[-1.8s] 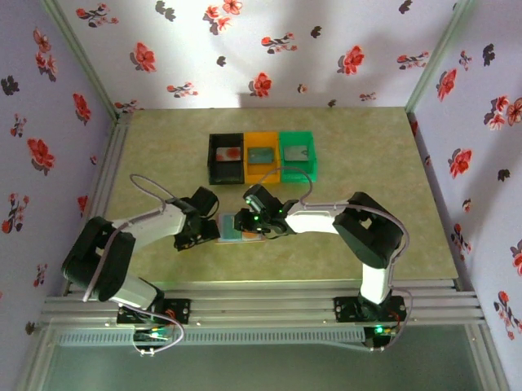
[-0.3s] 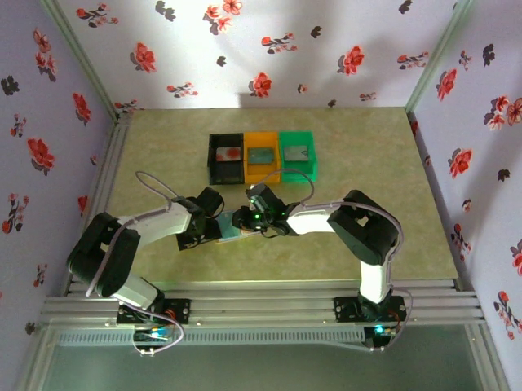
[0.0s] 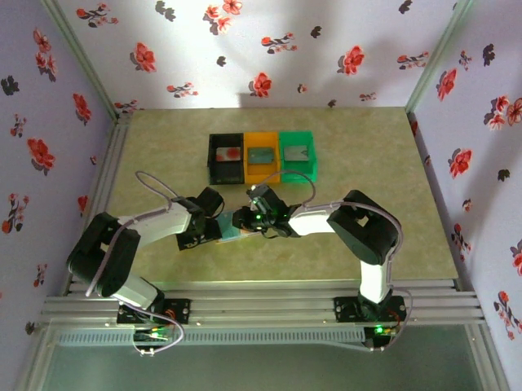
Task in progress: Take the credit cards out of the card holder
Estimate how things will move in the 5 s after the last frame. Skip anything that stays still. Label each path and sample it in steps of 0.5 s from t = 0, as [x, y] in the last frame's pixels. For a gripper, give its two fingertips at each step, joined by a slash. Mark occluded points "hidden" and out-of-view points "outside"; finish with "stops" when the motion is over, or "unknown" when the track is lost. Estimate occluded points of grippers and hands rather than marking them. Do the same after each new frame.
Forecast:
teal credit card: [230, 226] [228, 224] [228, 224] [232, 225] [238, 224] [244, 220] [246, 218] [247, 213] [247, 209] [246, 206] [244, 205]
robot's left gripper: [191, 247]/[214, 240] [191, 247]/[214, 240] [191, 247]/[214, 240] [191, 247]/[214, 240] [191, 246]/[214, 240] [191, 246]/[214, 240] [191, 245]/[214, 238] [217, 233]/[236, 224] [230, 224]/[243, 214] [239, 213]/[247, 204] [242, 210]/[246, 205]
robot's right gripper: [233, 222]/[236, 223] [232, 221]/[233, 221] [231, 221]/[231, 221] [239, 224]/[239, 224] [246, 221]/[246, 221] [251, 214]/[251, 215] [253, 214]/[253, 214] [258, 211]/[258, 211] [257, 205]/[257, 205] stops

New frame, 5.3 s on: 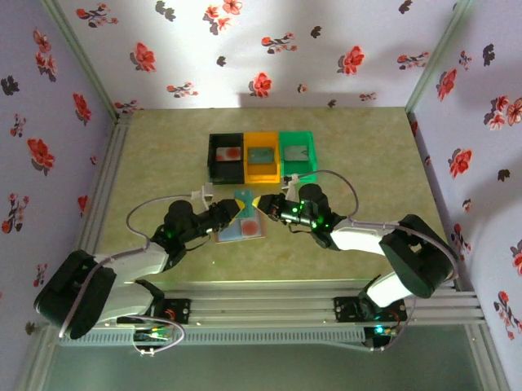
teal credit card: [244, 204] [244, 203] [244, 211] [245, 220] [246, 226] [250, 222] [253, 212] [254, 207] [256, 208] [255, 222] [252, 233]
robot's left gripper: [243, 209]/[245, 205] [243, 207]/[243, 207] [241, 213]/[241, 213] [242, 217]/[242, 217] [241, 229]/[241, 229] [244, 224]/[244, 224] [250, 216]/[250, 216] [252, 211]/[252, 211] [251, 210]/[254, 209] [240, 204]/[247, 207] [242, 224]/[248, 227]
robot's right gripper: [255, 202]/[255, 202] [255, 202]/[255, 202] [257, 206]/[261, 208] [267, 210]/[275, 209] [269, 221]/[276, 218] [264, 218]/[270, 216] [261, 213]/[265, 212] [256, 213]/[258, 212] [256, 212]/[256, 212] [255, 230]/[255, 230] [254, 239]/[254, 239]

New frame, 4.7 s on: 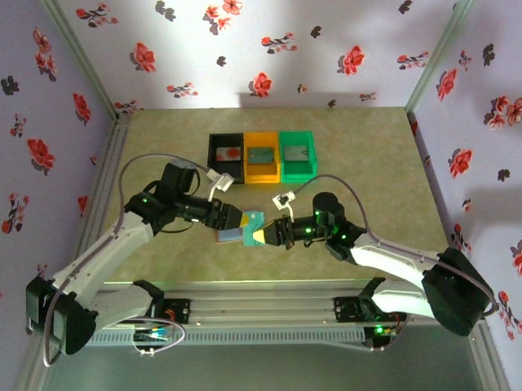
teal credit card: [254, 228] [250, 236] [249, 241] [250, 242] [251, 225] [251, 207] [253, 197] [254, 197] [254, 196] [258, 193] [258, 216]
robot's left gripper: [241, 218]/[248, 221] [245, 226]/[249, 228] [249, 229]/[250, 230] [250, 230]/[250, 230] [248, 218]/[248, 218] [242, 193]/[242, 193] [242, 190]/[243, 190] [244, 191]/[244, 191] [244, 189]/[244, 189] [234, 190]/[239, 188] [233, 198]/[240, 198]
robot's right gripper: [255, 235]/[255, 235] [253, 243]/[253, 243] [252, 248]/[252, 248] [253, 248]/[253, 248] [267, 227]/[271, 220] [274, 217]/[280, 212] [268, 206]/[271, 206] [263, 200]/[264, 200] [261, 200]/[261, 200] [266, 197]/[266, 197] [268, 218]/[268, 218]

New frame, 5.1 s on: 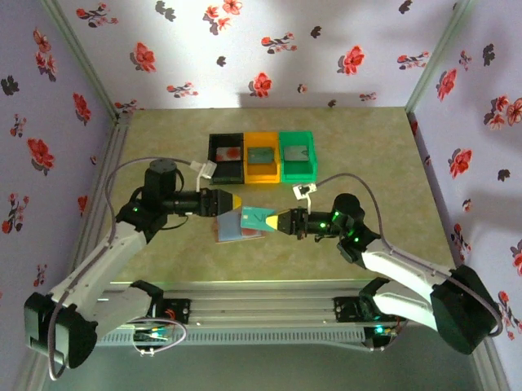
teal credit card: [258, 219] [256, 224] [254, 226] [253, 229] [255, 207] [257, 183] [259, 164] [260, 154] stops
robot's left gripper: [234, 202]/[241, 201] [246, 218]/[248, 218] [247, 223]/[248, 224] [248, 224]/[248, 224] [248, 224]/[248, 224] [247, 189]/[248, 189] [255, 158]/[256, 158] [259, 149]/[259, 149] stops
robot's right gripper: [268, 220]/[268, 220] [267, 226]/[267, 226] [265, 227]/[265, 227] [263, 230]/[263, 230] [268, 227]/[269, 222] [290, 206]/[305, 199] [332, 202]/[360, 200] [344, 205]/[374, 206] stops

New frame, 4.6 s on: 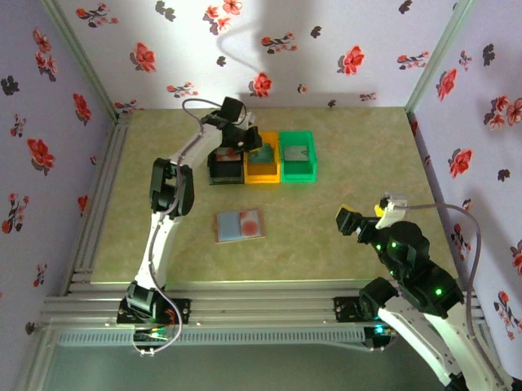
robot's left gripper: [260, 147]/[261, 147] [261, 148]/[262, 148] [258, 149]/[263, 147] [256, 139]/[264, 136] [249, 124]/[259, 120] [240, 159]/[264, 154] [225, 197]/[251, 188] [220, 216]/[245, 208] [231, 213]/[252, 205] [233, 220]/[249, 212] [239, 219]/[248, 214]
robot's right gripper: [344, 205]/[374, 206] [344, 205]/[374, 206] [344, 205]/[374, 206] [344, 205]/[374, 206] [344, 206]/[374, 206] [324, 211]/[352, 208] [298, 210]/[323, 208] [279, 211]/[302, 211] [270, 209]/[289, 211] [266, 207]/[282, 210] [261, 206]/[271, 209]

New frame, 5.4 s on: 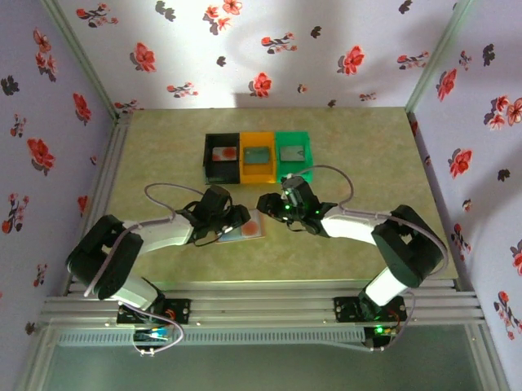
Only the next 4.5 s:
robot's right gripper: [258, 204]/[265, 208] [256, 206]/[262, 209] [253, 211]/[259, 214] [255, 214]/[259, 217] stops

